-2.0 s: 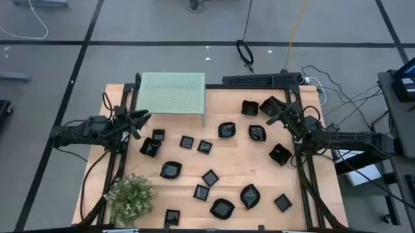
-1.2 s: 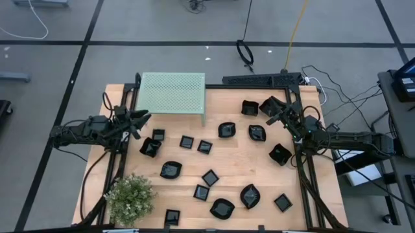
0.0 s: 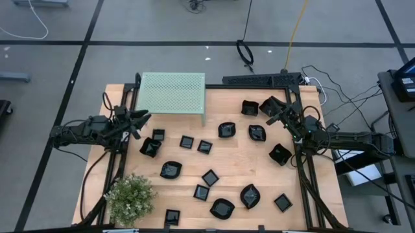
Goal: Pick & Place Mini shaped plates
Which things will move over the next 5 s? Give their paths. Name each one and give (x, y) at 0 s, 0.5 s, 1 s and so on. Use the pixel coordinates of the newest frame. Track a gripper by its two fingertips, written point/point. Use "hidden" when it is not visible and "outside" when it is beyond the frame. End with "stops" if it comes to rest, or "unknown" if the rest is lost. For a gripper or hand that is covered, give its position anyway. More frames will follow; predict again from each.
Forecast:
black flared square bowl: (150, 148) (150, 148) (150, 148) (150, 148) (150, 148) (150, 148) (150, 148) (150, 148) (150, 148) (149, 151) (167, 143)
robot's left gripper: (150, 111)/(152, 115) (150, 111)/(152, 115) (150, 111)/(152, 116) (149, 110)/(151, 114) (149, 102)/(150, 107) (175, 114)/(178, 119) (163, 141)/(168, 145) (156, 144)/(162, 148) (153, 145)/(158, 149) (154, 152)/(154, 152) (172, 144)/(172, 144)

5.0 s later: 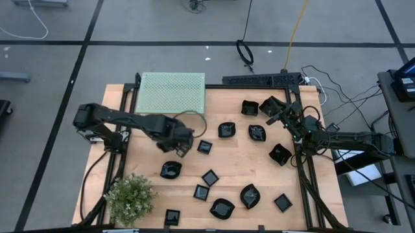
black flared square bowl: (167, 143) (166, 114) (161, 97) (157, 86) (156, 87) stops
robot's left gripper: (172, 144)/(172, 144) (187, 102)/(187, 102) (171, 87)/(171, 88) (163, 90)/(163, 90) (160, 94)/(161, 95) (159, 94)/(159, 95) (159, 93)/(162, 99) (162, 93)/(164, 98) (178, 117)/(180, 122) (190, 137)/(190, 143) (187, 145)/(188, 150)

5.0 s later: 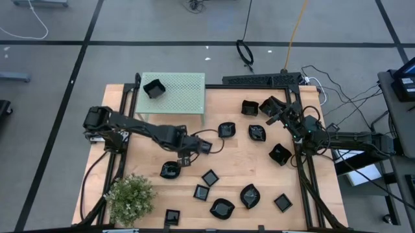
small black square plate: hidden hidden (187, 142) (189, 142) hidden hidden hidden hidden hidden (174, 89) (174, 89)
robot's left gripper: (187, 145)/(188, 150) (186, 144)/(187, 149) (186, 145)/(186, 148) (190, 146)/(190, 146) (205, 114)/(205, 114) (183, 98)/(183, 98) (178, 95)/(178, 95) (177, 94)/(177, 95) (177, 92)/(180, 96) (195, 93)/(199, 97) (210, 123)/(213, 128)

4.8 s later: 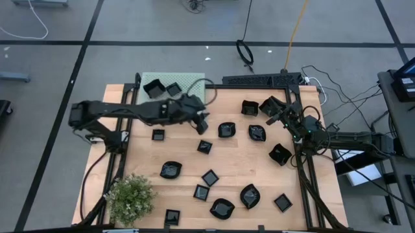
black leaf-shaped dish: (171, 170) (171, 170) (171, 170) (171, 170) (171, 170) (176, 161) (189, 134) (201, 97) (198, 89) (195, 90) (195, 90)
robot's left gripper: (207, 110)/(210, 115) (210, 137)/(213, 142) (190, 162)/(193, 166) (176, 171)/(180, 175) (174, 171)/(178, 175) (178, 173)/(179, 174) (198, 139)/(198, 139) (200, 97)/(200, 98) (197, 92)/(196, 93) (192, 95)/(192, 95) (192, 96)/(191, 98)

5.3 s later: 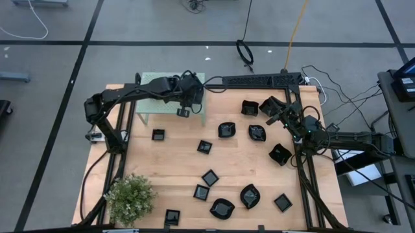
robot's left gripper: (194, 95)/(193, 100) (195, 92)/(196, 98) (168, 120)/(172, 125) (159, 137)/(165, 140) (154, 139)/(159, 143) (158, 136)/(159, 141) (158, 136)/(159, 142) (159, 142)/(159, 142) (174, 139)/(174, 139) (183, 103)/(183, 104) (177, 86)/(177, 86)

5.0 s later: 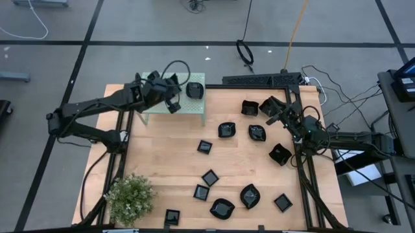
robot's left gripper: (177, 86)/(177, 86) (179, 88)/(179, 88) (177, 88)/(177, 88) (176, 90)/(176, 90) (176, 89)/(176, 89) (176, 88)/(177, 88) (176, 88)/(177, 88) (175, 87)/(178, 89) (180, 85)/(183, 88) (199, 103)/(201, 107) (208, 129)/(208, 134)

